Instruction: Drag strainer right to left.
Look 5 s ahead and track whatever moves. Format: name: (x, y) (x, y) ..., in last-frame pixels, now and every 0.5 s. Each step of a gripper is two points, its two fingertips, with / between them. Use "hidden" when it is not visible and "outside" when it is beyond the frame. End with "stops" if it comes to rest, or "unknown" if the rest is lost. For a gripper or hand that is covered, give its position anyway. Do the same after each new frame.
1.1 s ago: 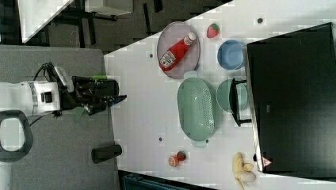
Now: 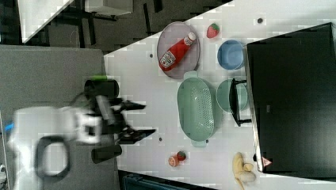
green oval strainer: (196, 109) (196, 109) (196, 109) (194, 109) (190, 109) (182, 111) (171, 114) (160, 115) (150, 111) (144, 112) (139, 115)
black robot gripper: (146, 107)/(156, 130) (180, 114)/(184, 136) (190, 99)/(195, 120) (196, 103)/(200, 123) (190, 105)/(193, 124) (181, 107)/(183, 126) (169, 110)/(171, 129) (159, 111)/(160, 129) (152, 105)/(151, 123) (146, 107)/(146, 124) (141, 111)/(142, 127)

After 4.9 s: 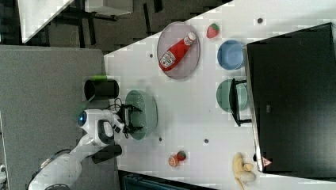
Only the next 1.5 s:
black robot gripper: (142, 111)/(143, 127) (139, 113)/(140, 129) (117, 109)/(123, 112) (104, 106)/(113, 102)

